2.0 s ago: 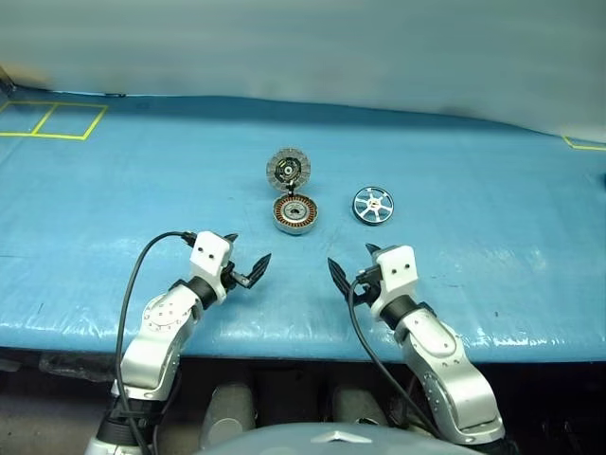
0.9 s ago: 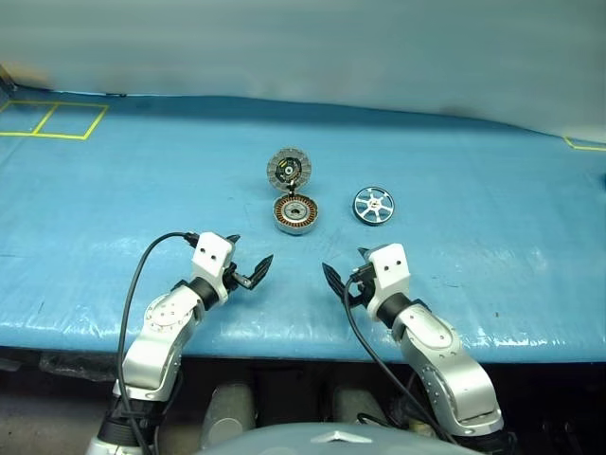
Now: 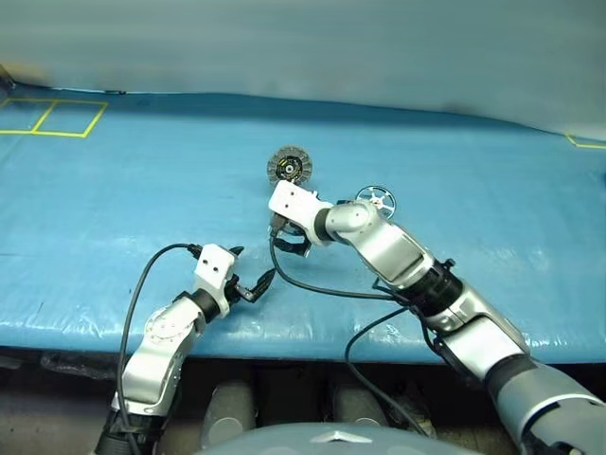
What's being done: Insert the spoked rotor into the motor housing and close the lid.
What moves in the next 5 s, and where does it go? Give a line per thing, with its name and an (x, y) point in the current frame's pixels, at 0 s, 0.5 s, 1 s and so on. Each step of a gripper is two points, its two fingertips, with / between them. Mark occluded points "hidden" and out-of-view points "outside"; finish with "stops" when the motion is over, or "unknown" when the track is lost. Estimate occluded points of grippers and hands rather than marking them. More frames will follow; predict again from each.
motor housing with copper coils: (295, 214) (295, 214) (296, 225) (296, 237) (294, 255) (294, 263) stops
round gray motor lid: (289, 170) (289, 170) (293, 180) (297, 190) (293, 209) stops
left gripper: (243, 247)/(276, 269) (246, 250)/(278, 271) (242, 249)/(275, 269) (238, 247)/(271, 268) (237, 248)/(271, 270) (236, 247)/(269, 270) (244, 252)/(276, 277) (250, 253)/(280, 279) (251, 255)/(281, 281) (251, 256)/(281, 282) (258, 261)/(288, 287)
right gripper: (275, 242)/(295, 206) (278, 239)/(295, 203) (281, 245)/(297, 214) (283, 252)/(299, 226) (279, 273)/(296, 244) (273, 282)/(299, 246) (336, 230)/(377, 212) (362, 246)/(399, 246) (378, 252)/(395, 253) (361, 259)/(365, 258) (316, 258)/(320, 255)

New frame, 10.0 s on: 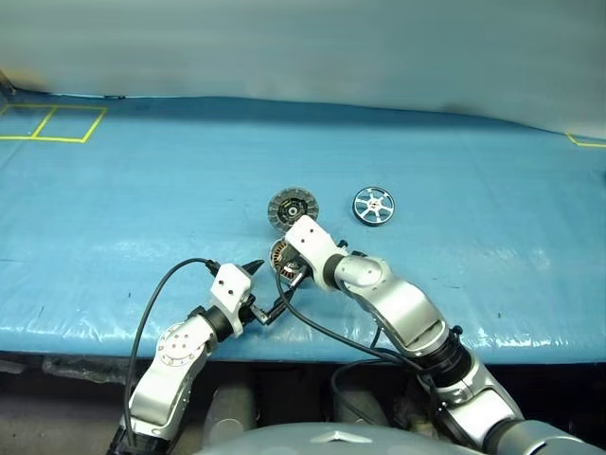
spoked rotor: (373, 206) (373, 206) (373, 206) (373, 206) (373, 206) (373, 206) (373, 206) (372, 205) (370, 205) (368, 204) (348, 220)
right gripper: (284, 262)/(290, 255) (285, 261)/(291, 255) (292, 258)/(296, 252) (291, 260)/(296, 254) (294, 257)/(300, 252) (316, 236)/(330, 230) (338, 214)/(360, 208) (349, 205)/(367, 201) (354, 205)/(367, 202) (360, 205)/(367, 203) (343, 222)/(349, 218)

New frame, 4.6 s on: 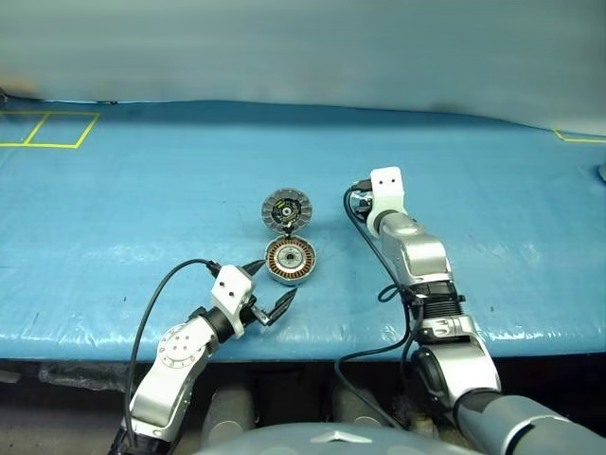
spoked rotor: (368, 204) (343, 224) (312, 245) (294, 255) (301, 254) (303, 254) (299, 256) stops
left gripper: (266, 260)/(296, 288) (264, 260)/(295, 288) (262, 261)/(294, 288) (263, 261)/(295, 288) (263, 261)/(295, 288) (263, 261)/(294, 288) (261, 261)/(293, 289) (255, 259)/(287, 284) (222, 230)/(251, 244) (218, 191)/(232, 195) (261, 183)/(262, 186)
right gripper: (360, 205)/(367, 203) (339, 226)/(345, 222) (311, 249)/(316, 243) (292, 260)/(296, 254) (299, 258)/(303, 252) (300, 257)/(305, 252) (297, 258)/(302, 252) (294, 259)/(299, 254) (301, 263)/(304, 260) (312, 277)/(313, 275) (315, 288)/(317, 285)

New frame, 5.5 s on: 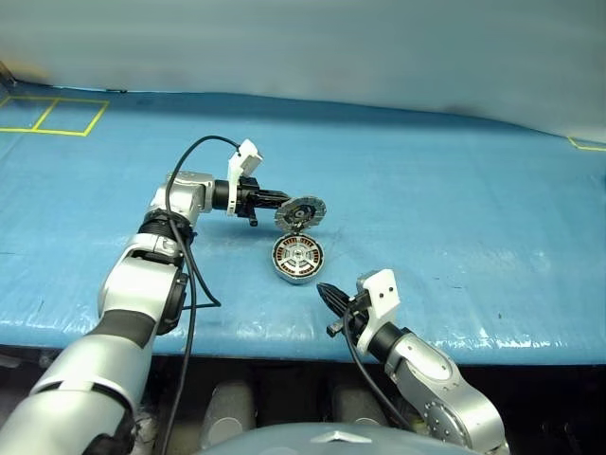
round gray motor lid: (300, 214) (302, 232) (303, 250) (303, 250) (304, 249) (300, 250) (294, 253) (292, 255) (291, 254) stops
left gripper: (291, 196)/(291, 200) (290, 228)/(290, 231) (283, 260)/(282, 264) (276, 265)/(277, 269) (269, 269)/(272, 272) (268, 268)/(271, 271) (268, 268)/(271, 271) (264, 279)/(266, 281) (260, 278)/(263, 280) (259, 276)/(262, 277) (253, 249)/(256, 251)
right gripper: (317, 286)/(319, 283) (319, 281)/(321, 278) (322, 274)/(324, 271) (305, 265)/(319, 248) (285, 257)/(310, 227) (284, 255)/(306, 228) (279, 256)/(299, 232) (276, 259)/(295, 235) (273, 259)/(292, 235) stops

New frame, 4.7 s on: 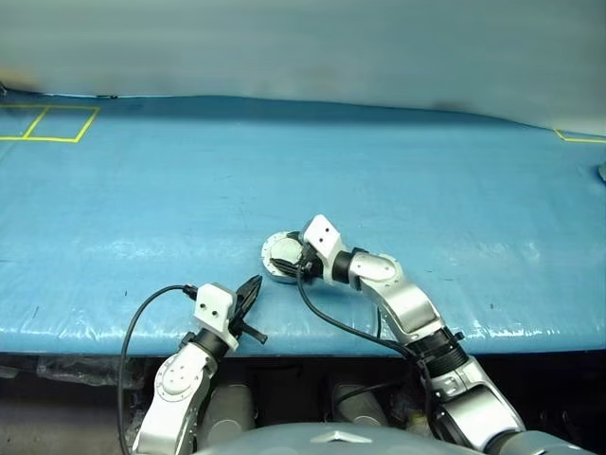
motor housing with copper coils: (288, 259) (288, 259) (288, 259) (290, 260) (293, 261) (295, 263) (296, 262) (294, 260) (289, 256) (283, 244) (277, 231)
round gray motor lid: (287, 254) (287, 254) (287, 254) (290, 255) (292, 257) (295, 258) (296, 257) (293, 255) (288, 251) (281, 238) (275, 226)
left gripper: (259, 275)/(262, 277) (249, 232)/(252, 234) (269, 247)/(271, 251) (271, 247)/(273, 252) (274, 247)/(275, 252) (276, 247)/(277, 252) (277, 247)/(278, 252) (274, 247)/(275, 252) (268, 244)/(269, 250) (258, 233)/(259, 246) (248, 221)/(250, 242)
right gripper: (270, 260)/(287, 235) (269, 260)/(287, 235) (269, 261)/(286, 236) (282, 257)/(304, 235) (295, 253)/(321, 233) (304, 252)/(332, 239) (299, 256)/(321, 264) (303, 253)/(315, 267) (304, 250)/(310, 265) (298, 239)/(304, 256) (291, 228)/(298, 246)

